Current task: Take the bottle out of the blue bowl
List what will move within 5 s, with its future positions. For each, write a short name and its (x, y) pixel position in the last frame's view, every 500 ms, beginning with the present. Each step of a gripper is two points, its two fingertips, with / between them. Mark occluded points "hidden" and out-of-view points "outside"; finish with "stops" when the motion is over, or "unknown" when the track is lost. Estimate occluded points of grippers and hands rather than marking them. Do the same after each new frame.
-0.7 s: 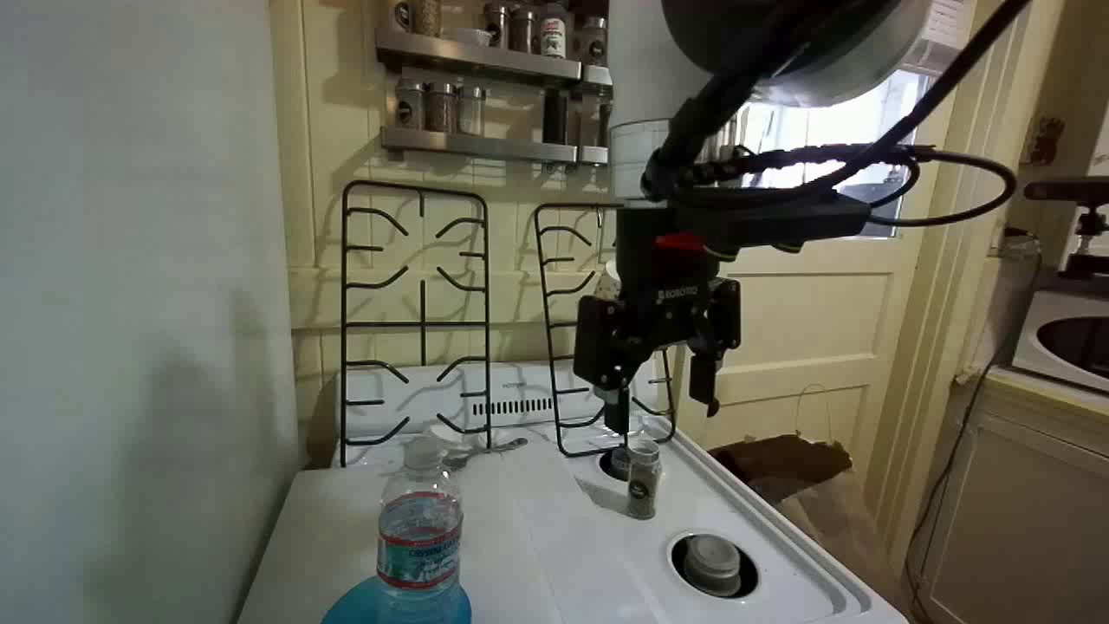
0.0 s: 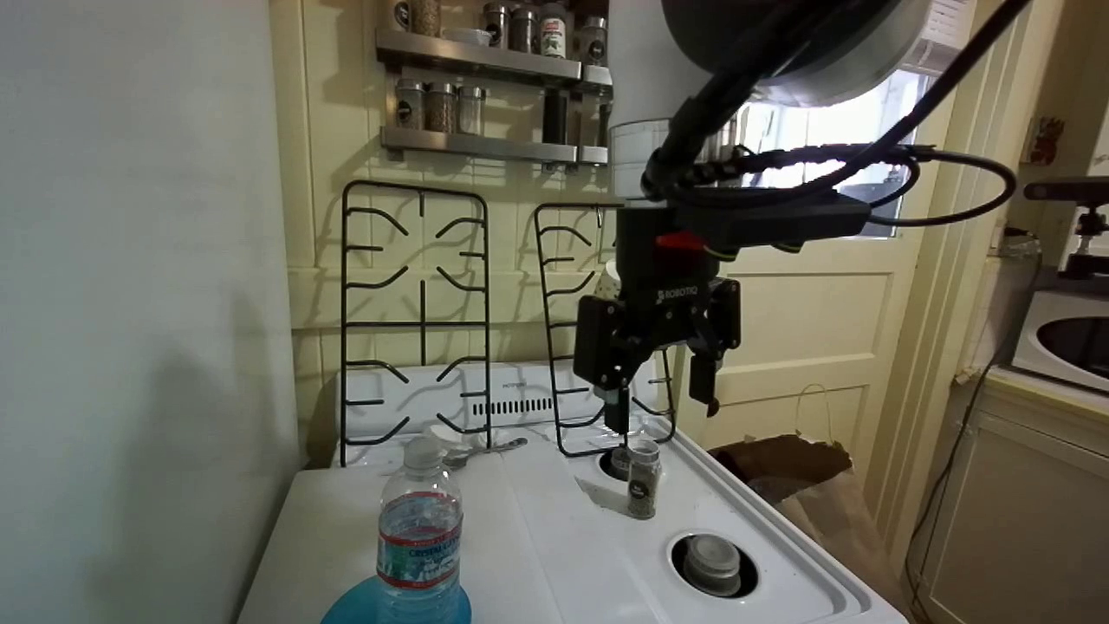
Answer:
clear plastic water bottle: (419, 555) (419, 555) (419, 555) (419, 555) (419, 555) (419, 555) (420, 553) (417, 549) (416, 511) (423, 425) (469, 358)
gripper: (698, 399)/(622, 427) (698, 399)/(622, 427) (667, 386)/(591, 410) (543, 393)/(467, 420) (461, 420)/(386, 459) (455, 433)/(381, 478) (452, 446)/(403, 482) (441, 447)/(419, 466) (423, 444)/(402, 465) (418, 357)/(394, 372) (512, 268)/(489, 271)

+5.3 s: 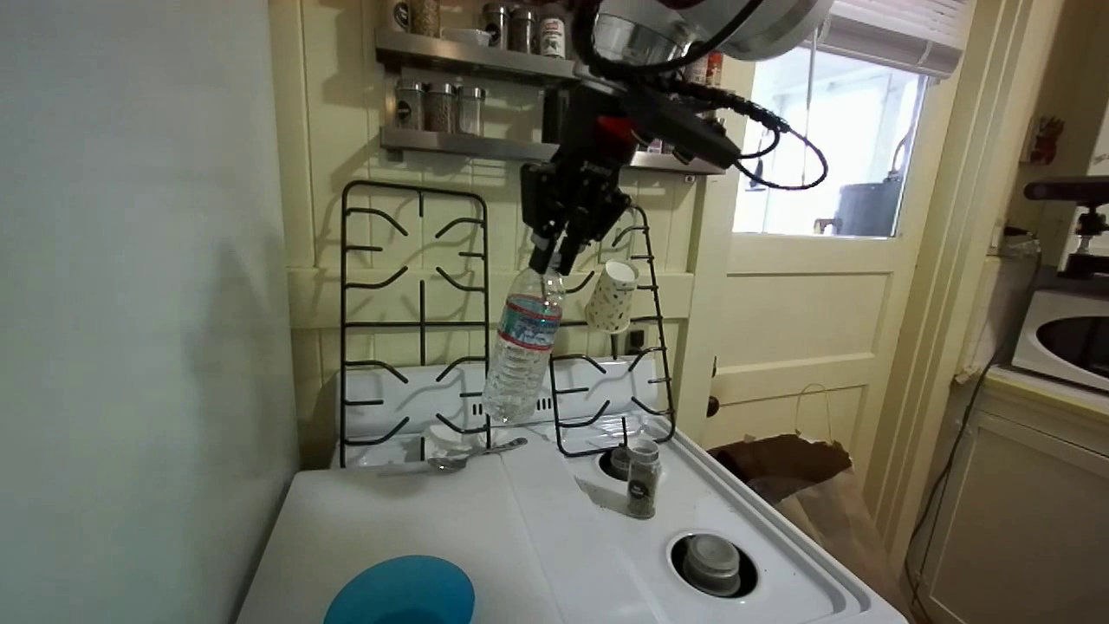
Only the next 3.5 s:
clear plastic water bottle: (523, 338) (539, 367) (572, 381) (584, 389) (583, 403) (564, 421) (551, 428) (548, 428)
gripper: (560, 271)/(540, 270) (573, 294)/(554, 293) (599, 316)/(579, 316) (613, 327)/(594, 326) (609, 342)/(590, 343) (581, 358)/(563, 360) (567, 365)/(549, 368) (566, 359)/(534, 364)

